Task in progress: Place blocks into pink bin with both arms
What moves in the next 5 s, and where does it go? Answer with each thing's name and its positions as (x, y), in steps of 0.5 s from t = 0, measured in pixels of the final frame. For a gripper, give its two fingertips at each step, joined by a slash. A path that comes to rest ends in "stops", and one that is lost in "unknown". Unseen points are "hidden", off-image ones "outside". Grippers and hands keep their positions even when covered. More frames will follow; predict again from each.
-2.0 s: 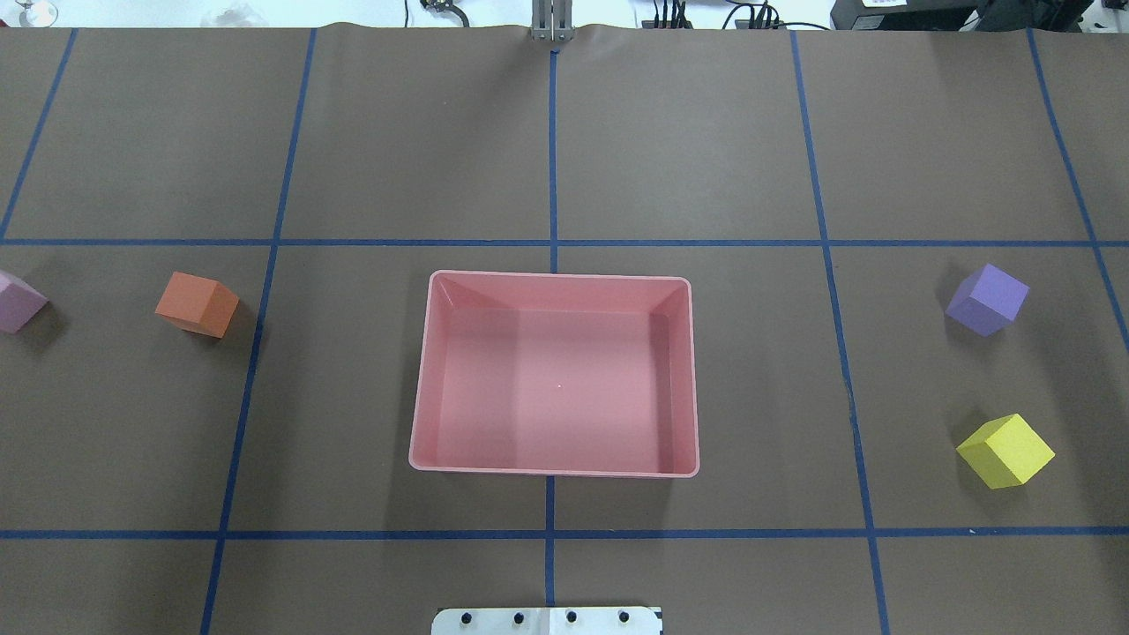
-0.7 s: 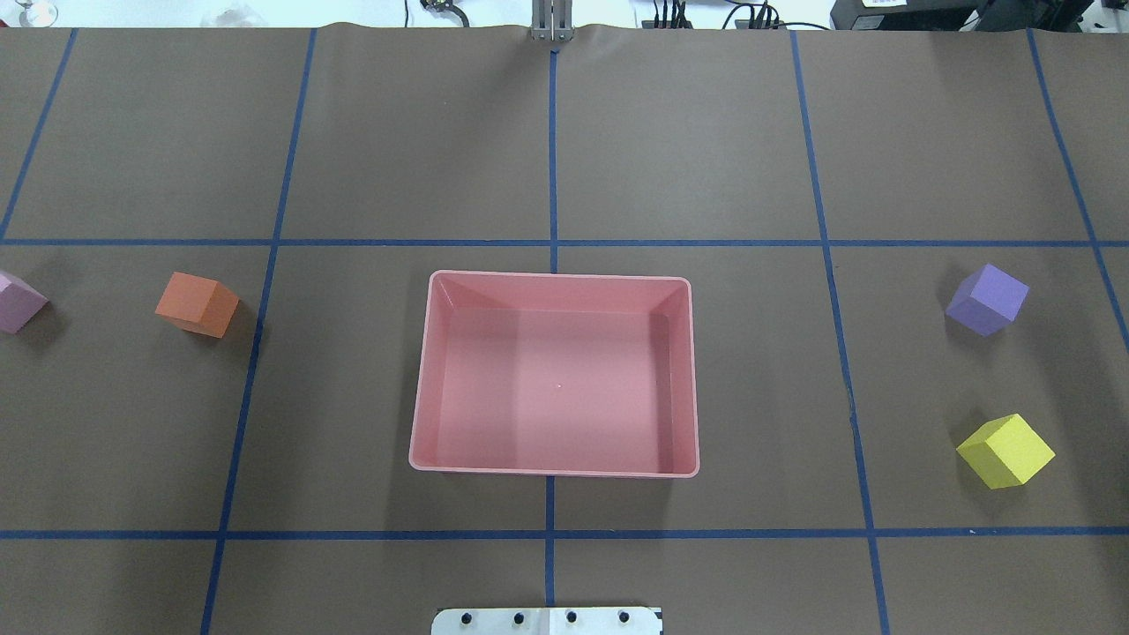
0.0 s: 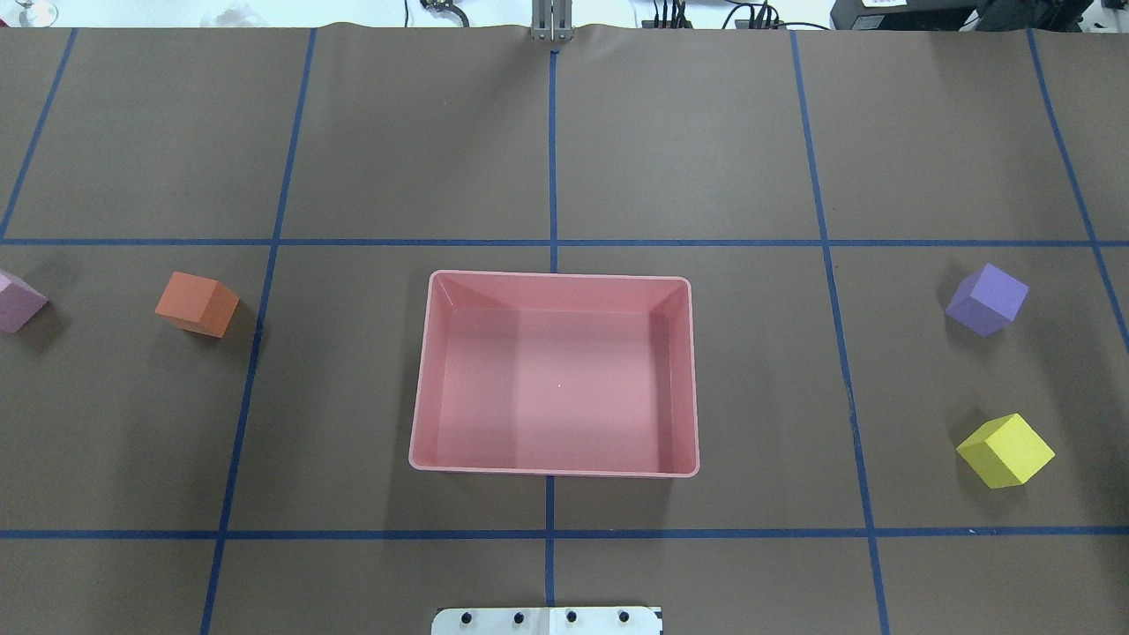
light pink block: (12, 302) (12, 302) (12, 302) (12, 302) (12, 302) (12, 302) (12, 300) (13, 298) (44, 272) (119, 229) (304, 239)
robot's left gripper: outside outside outside outside outside outside outside/(3, 308) outside/(4, 301) (5, 263)/(31, 277) (90, 221)/(120, 229) (282, 227)/(315, 229)
robot's right gripper: outside outside outside outside outside outside outside outside outside outside (1106, 224)/outside

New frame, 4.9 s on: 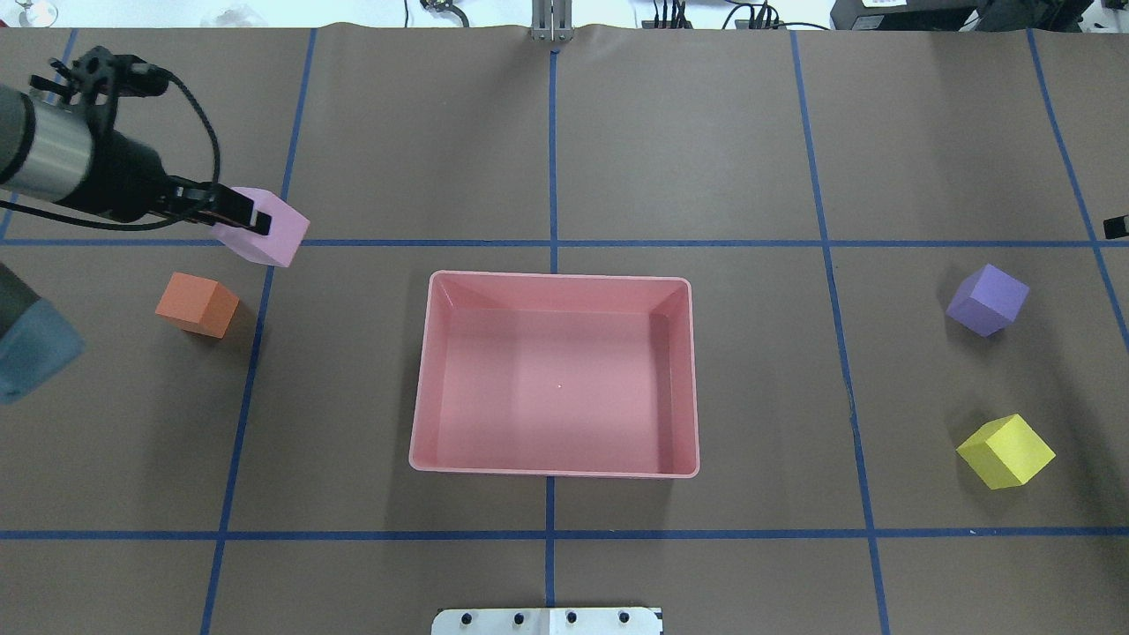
light pink block: (261, 228) (454, 278) (533, 362) (566, 407) stops
purple block: (988, 300) (988, 300) (988, 300) (988, 300) (988, 300) (976, 290) (952, 272) (872, 262) (752, 291) (649, 342) (623, 378)
robot's left gripper: (238, 222)/(270, 226) (438, 271)/(476, 272) (491, 317)/(560, 323) (486, 318)/(560, 325) (483, 319)/(556, 326) (479, 320)/(552, 327) (390, 293)/(457, 316) (230, 264)/(287, 301) (144, 266)/(201, 299) (118, 259)/(178, 288) (121, 264)/(184, 285)
robot's right gripper: (1111, 227)/outside (1082, 221)/outside (1057, 225)/(1110, 205) (1015, 280)/(1052, 235) (992, 323)/(1023, 277) (986, 329)/(1012, 293) (947, 292)/(975, 275) (862, 272)/(895, 268) (747, 294)/(790, 296) (621, 353)/(671, 358) (601, 341)/(681, 347)

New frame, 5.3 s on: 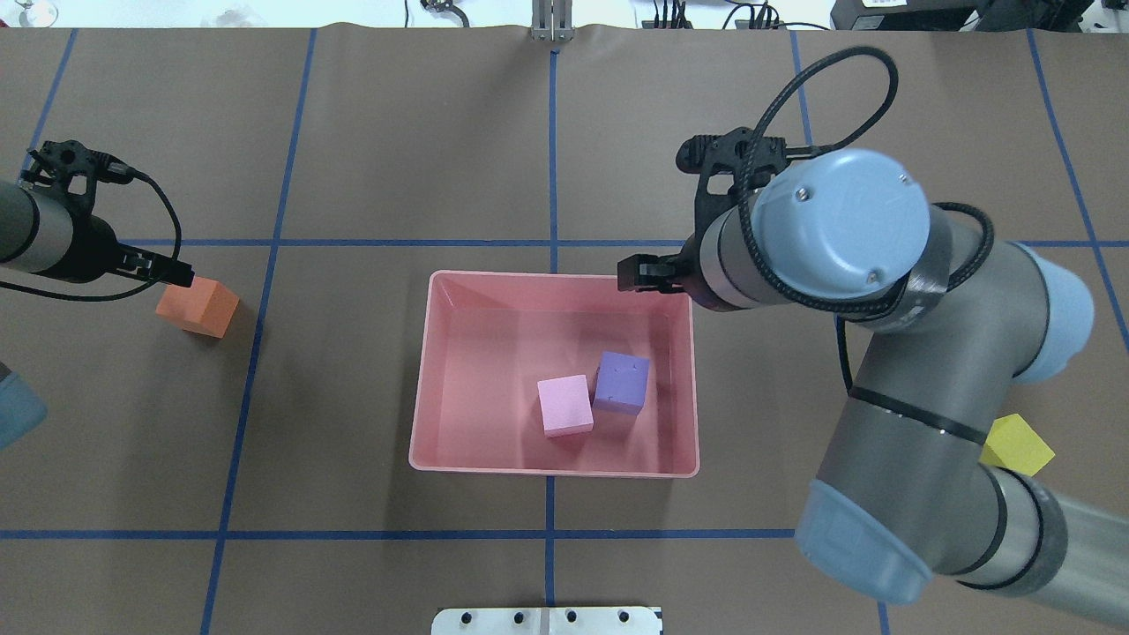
orange block: (198, 305) (198, 305) (200, 307) (206, 307) (233, 295) (298, 289) (420, 332) (487, 378) (489, 402) stops
robot's left gripper: (125, 264)/(189, 280) (171, 270)/(230, 284) (180, 288)/(238, 303) (184, 294)/(237, 308) (214, 284)/(254, 295) (273, 262)/(321, 269) (415, 323)/(467, 325) (464, 354)/(527, 356) (458, 350)/(535, 351) stops
robot's right gripper: (638, 287)/(720, 286) (694, 256)/(775, 246) (721, 254)/(801, 241) (738, 254)/(817, 238) (814, 226)/(891, 202) (917, 232)/(984, 200) (996, 293)/(1052, 255) (1026, 333)/(1079, 298) (989, 383)/(1041, 353) (991, 422)/(1045, 391) (991, 441)/(1045, 411)

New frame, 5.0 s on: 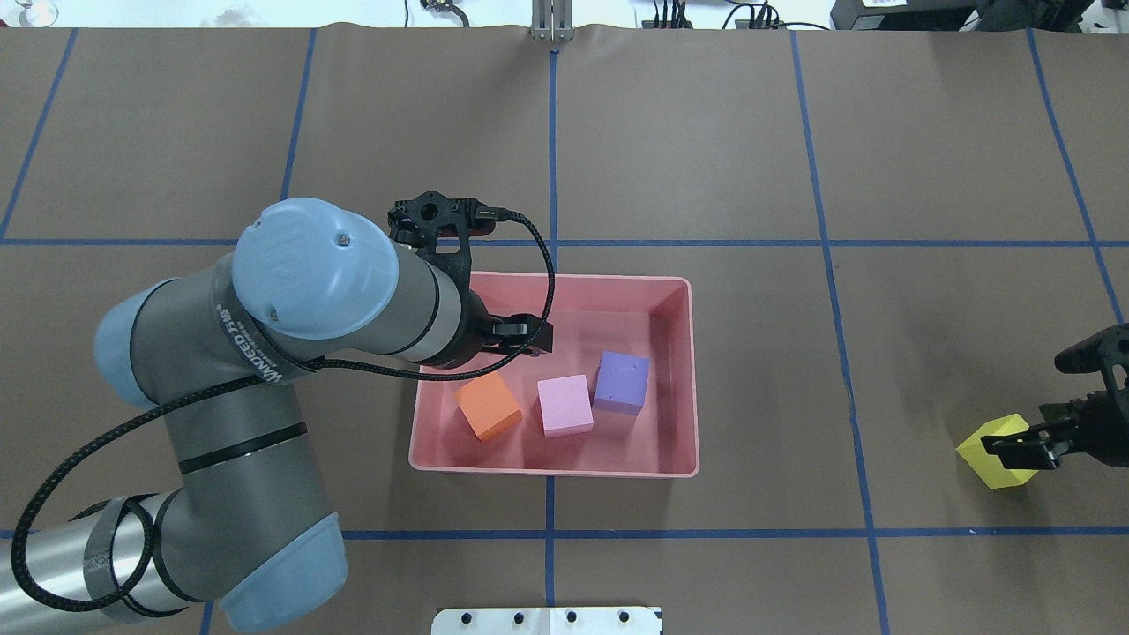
yellow block: (1005, 452) (1005, 451) (995, 446) (952, 426) (885, 384) (781, 330) (673, 317) (563, 333) (528, 339) stops
robot's left gripper: (456, 344)/(533, 346) (455, 342)/(532, 344) (428, 321)/(504, 330) (259, 232)/(325, 262) (89, 183)/(147, 223) outside/(11, 200) outside outside outside outside outside
robot's right gripper: (990, 442)/(1044, 413) (981, 456)/(1036, 426) (979, 454)/(1014, 433) (929, 435)/(962, 418) (867, 387)/(903, 376) (755, 325)/(797, 320) (643, 307)/(690, 307) (537, 315)/(594, 317) (512, 290)/(588, 291) (620, 226)/(693, 220) (781, 172)/(850, 158)

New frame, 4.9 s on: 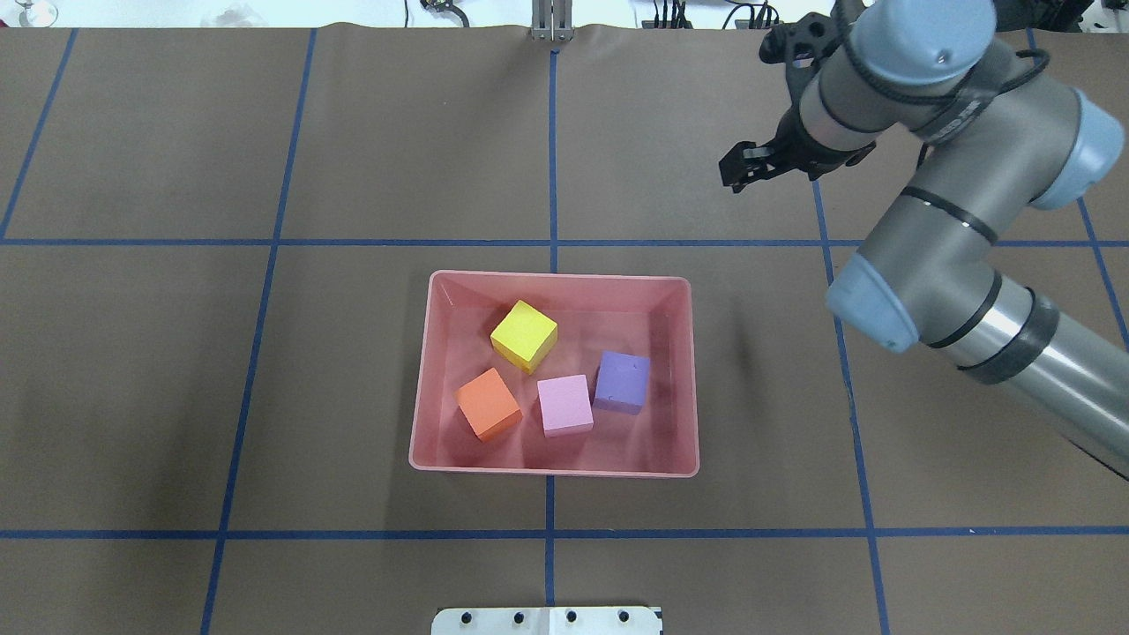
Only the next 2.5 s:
robot's right gripper: (740, 184)/(810, 171) (912, 146)/(981, 131) (1059, 155)/outside outside outside outside

